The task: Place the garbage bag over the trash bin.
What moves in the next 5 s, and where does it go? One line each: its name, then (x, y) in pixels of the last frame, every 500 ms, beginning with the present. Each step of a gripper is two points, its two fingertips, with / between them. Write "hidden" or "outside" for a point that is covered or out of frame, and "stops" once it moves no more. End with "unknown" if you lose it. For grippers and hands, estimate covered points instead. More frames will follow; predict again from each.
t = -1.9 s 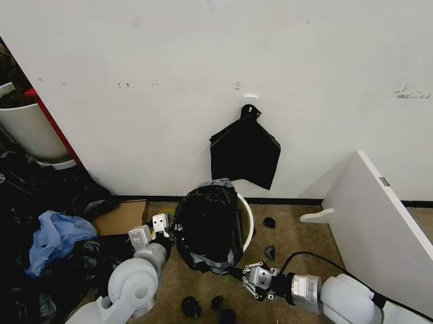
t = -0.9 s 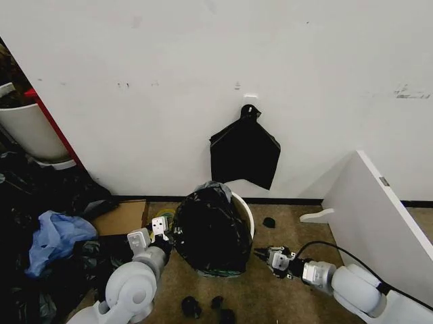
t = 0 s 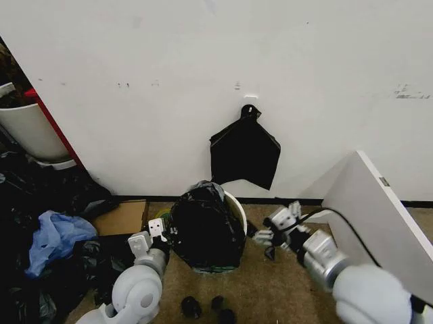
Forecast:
black garbage bag: (207, 227) (209, 229) (209, 230) (210, 231) (210, 231) (211, 231) (212, 232) (213, 233) (213, 232) (214, 229) (219, 224)
white trash bin: (209, 229) (211, 231) (212, 232) (212, 233) (212, 233) (213, 233) (214, 234) (214, 234) (214, 234) (215, 231) (219, 226)
robot's left gripper: (176, 225)/(176, 225) (177, 228)/(178, 228) (178, 230)/(178, 230) (179, 230)/(179, 230) (181, 229)/(181, 229) (178, 231)/(179, 231) (179, 232)/(180, 232) (181, 232)/(182, 232) (182, 232)/(182, 232) (180, 230)/(181, 230) (185, 221)/(185, 221)
robot's right gripper: (271, 201)/(247, 223) (245, 214)/(226, 237) (237, 215)/(229, 227) (239, 224)/(235, 231) (238, 224)/(238, 224) (244, 216)/(244, 217) (236, 218)/(228, 231) (241, 214)/(234, 228) (240, 218)/(239, 220) (245, 208)/(244, 208) (260, 199)/(260, 199)

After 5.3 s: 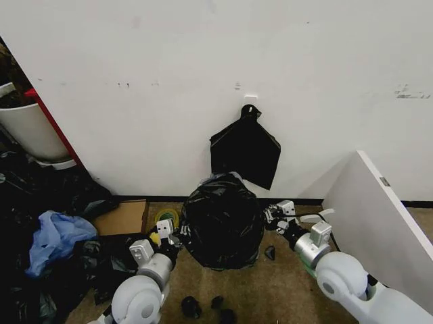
black garbage bag: (222, 222) (218, 225) (222, 232) (229, 239) (232, 240) (233, 245) (234, 250) (225, 241) (214, 229) stops
white trash bin: (222, 225) (219, 227) (222, 234) (229, 242) (232, 242) (233, 246) (234, 251) (225, 242) (215, 230) stops
robot's left gripper: (190, 219)/(191, 219) (185, 222)/(185, 222) (190, 223)/(191, 223) (196, 225)/(197, 225) (199, 224)/(199, 224) (200, 225)/(200, 225) (204, 226)/(205, 226) (194, 225)/(194, 225) (184, 231)/(184, 230) stops
robot's right gripper: (256, 201)/(256, 201) (266, 198)/(260, 200) (268, 188)/(257, 188) (252, 195)/(241, 198) (248, 193)/(244, 194) (249, 197)/(249, 197) (257, 204)/(257, 204) (260, 187)/(252, 189) (261, 215)/(242, 223) (257, 259)/(240, 264) (250, 262)/(238, 262)

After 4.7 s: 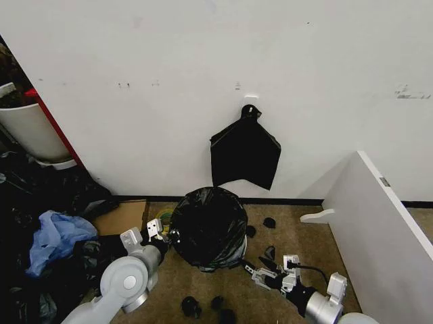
black garbage bag: (209, 229) (212, 230) (215, 230) (215, 230) (217, 232) (228, 239) (239, 246) (240, 248) (244, 252) stops
white trash bin: (210, 230) (213, 231) (216, 231) (216, 231) (218, 234) (228, 240) (239, 246) (239, 248) (243, 253) stops
robot's left gripper: (180, 229)/(180, 229) (183, 229)/(184, 229) (185, 230)/(185, 230) (186, 230)/(187, 229) (180, 230)/(180, 230) (187, 227)/(187, 227) (210, 235)/(210, 235) (207, 235)/(208, 235) (209, 237)/(210, 237) (212, 239)/(212, 239) (214, 241)/(214, 241)
robot's right gripper: (257, 258)/(240, 260) (247, 263)/(238, 263) (241, 267)/(241, 267) (245, 272)/(245, 272) (264, 266)/(252, 268) (252, 244)/(243, 247) (247, 245)/(246, 245) (235, 246)/(235, 246) (237, 246)/(237, 246) (238, 243)/(238, 243) (235, 246)/(235, 246)

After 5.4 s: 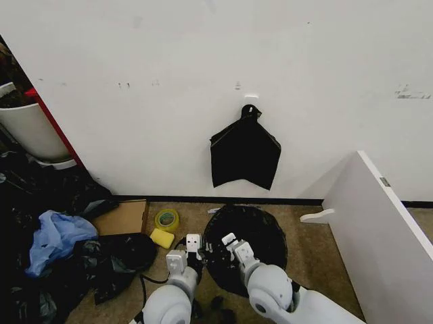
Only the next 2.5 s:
black garbage bag: (245, 250) (237, 245) (229, 239) stops
white trash bin: (244, 251) (237, 247) (229, 242) stops
robot's left gripper: (210, 237)/(211, 237) (202, 236)/(202, 236) (201, 235)/(205, 233) (183, 233)/(199, 229) (169, 216)/(199, 220) (135, 220)/(172, 221)
robot's right gripper: (222, 244)/(222, 244) (243, 222)/(230, 228) (267, 212)/(239, 219) (270, 210)/(242, 215) (318, 217)/(287, 216) (339, 220)/(301, 220)

